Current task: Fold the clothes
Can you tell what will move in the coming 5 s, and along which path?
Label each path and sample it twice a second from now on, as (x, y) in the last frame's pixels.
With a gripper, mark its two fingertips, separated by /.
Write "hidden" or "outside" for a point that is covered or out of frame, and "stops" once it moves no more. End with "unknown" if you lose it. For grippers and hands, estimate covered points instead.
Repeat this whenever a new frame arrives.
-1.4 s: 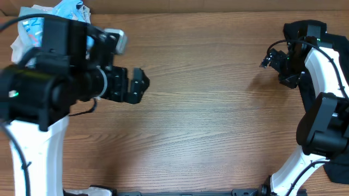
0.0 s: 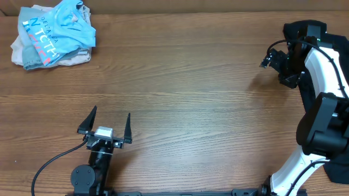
robot's left gripper: (98, 106)/(129, 113) (97, 114)/(127, 117) stops
robot's right gripper: (261, 66)/(280, 81) (261, 66)/(280, 81) (261, 66)/(280, 81) (261, 66)/(280, 81) (261, 59)/(285, 68) (262, 62)/(290, 66) (252, 104)/(279, 103) (249, 114)/(276, 111) (248, 113)/(277, 108) stops

